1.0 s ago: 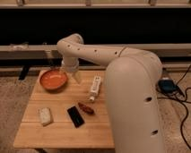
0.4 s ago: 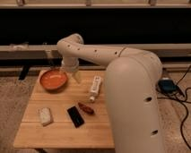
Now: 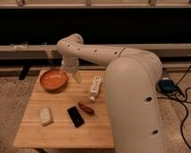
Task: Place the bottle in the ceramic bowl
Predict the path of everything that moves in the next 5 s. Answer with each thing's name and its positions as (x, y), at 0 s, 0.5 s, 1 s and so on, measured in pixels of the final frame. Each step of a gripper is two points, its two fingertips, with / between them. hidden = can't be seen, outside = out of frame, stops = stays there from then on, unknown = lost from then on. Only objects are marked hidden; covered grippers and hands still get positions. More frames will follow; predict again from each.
robot's right gripper: (78, 84)/(60, 76) (78, 84)/(60, 76) (78, 84)/(60, 76) (78, 84)/(60, 76) (83, 83)/(65, 76) (99, 88)/(80, 82) (105, 88)/(87, 81) (105, 89)/(89, 83) (104, 89)/(88, 83) (100, 88)/(91, 85) (96, 85)/(94, 85)

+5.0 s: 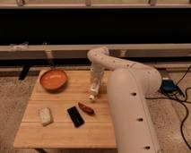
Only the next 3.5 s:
white plastic bottle: (95, 86) (87, 79) (75, 74) (66, 69) (63, 69) (60, 71) (58, 75) (55, 78)
robot's right gripper: (96, 85)/(94, 85) (87, 79)/(86, 79) (76, 73)/(75, 73) (65, 70)/(64, 70) (67, 70)/(57, 70) (64, 73)/(47, 73) (64, 74)/(46, 74) (65, 71)/(47, 70)

